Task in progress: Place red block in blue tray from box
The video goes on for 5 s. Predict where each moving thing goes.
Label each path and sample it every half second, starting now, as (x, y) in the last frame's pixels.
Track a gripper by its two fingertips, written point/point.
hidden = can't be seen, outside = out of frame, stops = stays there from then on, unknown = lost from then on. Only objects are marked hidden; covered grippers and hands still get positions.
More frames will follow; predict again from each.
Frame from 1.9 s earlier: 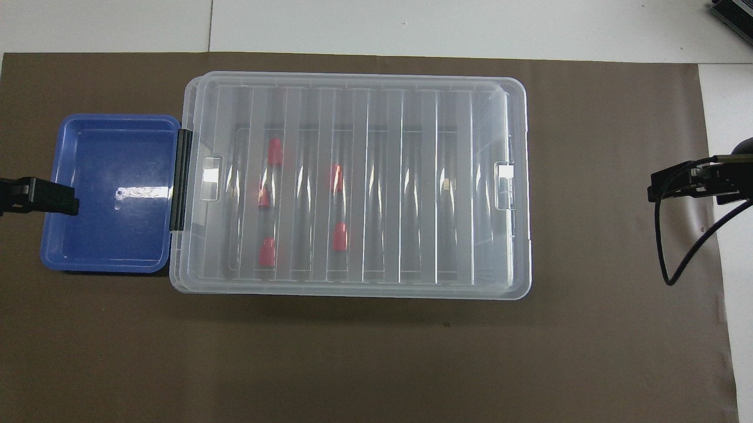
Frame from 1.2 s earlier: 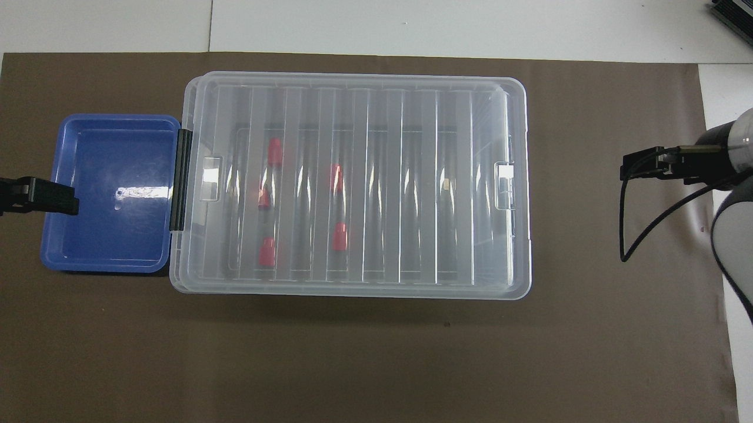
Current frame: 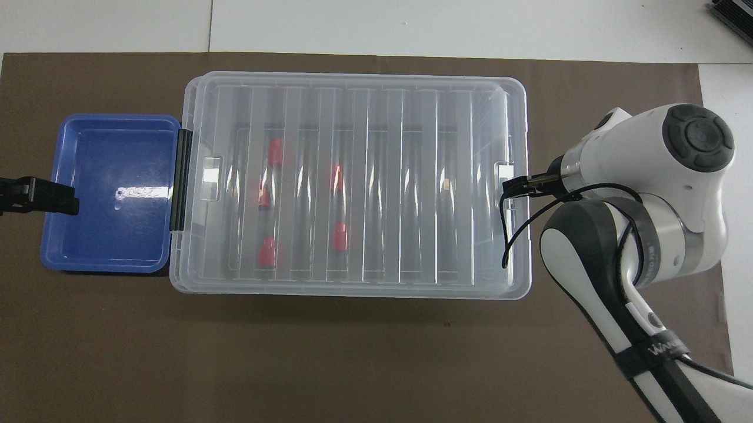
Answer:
clear plastic box lid: (354, 184) (372, 184) (399, 185) (421, 186) (440, 186) (454, 187) (458, 187) (463, 187) stops
robot's left gripper: (69, 205)/outside (69, 203)/outside (82, 175)/(13, 189) (156, 163)/(95, 180) (238, 156)/(183, 169) (241, 141)/(190, 154) (247, 152)/(201, 165) (275, 170)/(232, 180) (281, 177)/(241, 186) (279, 185)/(239, 193) (268, 187)/(252, 190)
robot's right gripper: (559, 187)/(513, 191) (576, 184)/(529, 188) (604, 185)/(555, 188) (629, 188)/(579, 189) (649, 191)/(598, 191) (663, 196)/(612, 193) (670, 198)/(618, 194) (674, 199)/(622, 195) (677, 200)/(625, 196) (699, 195)/(642, 190) (732, 199)/(670, 190)

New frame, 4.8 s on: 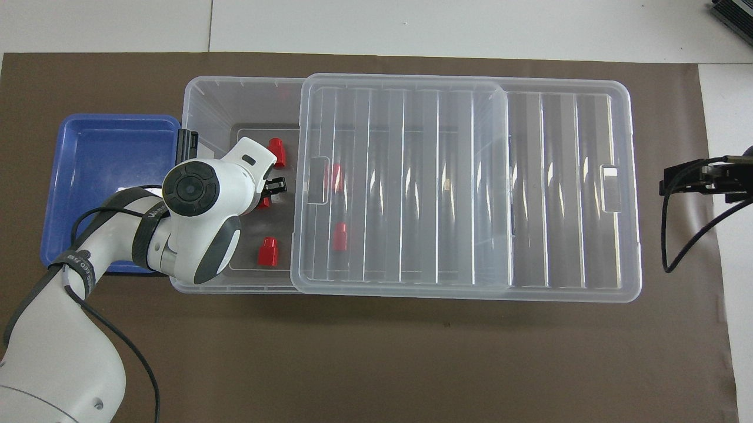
clear plastic box lid: (467, 187) (467, 187) (467, 187) (467, 187) (467, 187) (467, 187) (467, 187) (467, 187) (467, 187) (459, 187) (431, 186)
red block: (260, 195) (260, 190) (252, 182) (240, 174) (191, 170) (93, 166) (52, 161) (81, 177) (103, 191) (113, 196) (113, 196)
robot's left gripper: (274, 186)/(245, 192) (265, 185)/(251, 188) (256, 169)/(240, 173) (246, 163)/(229, 167) (205, 161)/(185, 166) (100, 158)/(78, 159) (53, 153)/(32, 153) (83, 171)/(65, 171) (115, 190)/(99, 190) (119, 190)/(101, 191) (118, 182)/(72, 183)
robot's right gripper: (727, 195)/(665, 188) (733, 199)/(670, 191) (712, 200)/(650, 193) (713, 200)/(650, 193) (714, 200)/(651, 193) (715, 201)/(652, 194) (723, 195)/(688, 192) (680, 178)/(680, 178) (651, 174)/(651, 174) (629, 171)/(629, 171) (597, 170)/(597, 170)

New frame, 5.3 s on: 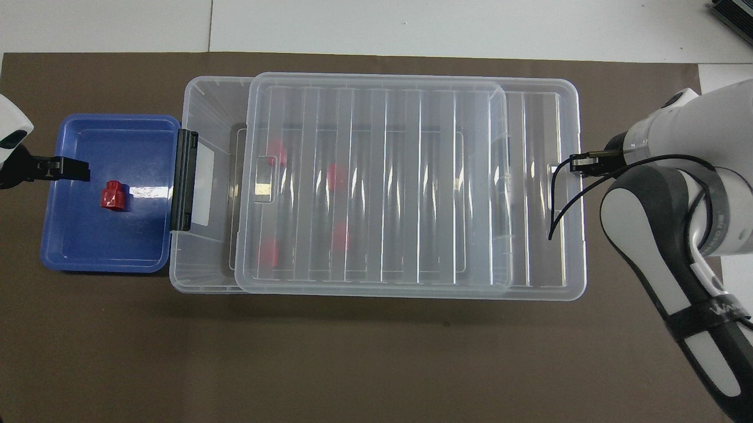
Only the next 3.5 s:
clear plastic box lid: (412, 186) (382, 186) (364, 185) (354, 184) stops
robot's left gripper: (79, 173)/(26, 174) (44, 175)/outside (59, 187)/outside (77, 187)/(8, 184) (68, 198)/outside (77, 198)/(10, 197) stops
robot's right gripper: (579, 171)/(578, 171) (549, 173)/(549, 173) (532, 174)/(531, 174) (527, 175)/(527, 175) (592, 169)/(564, 167) (697, 184)/(637, 177) (729, 200)/(663, 192) (723, 199)/(659, 192)

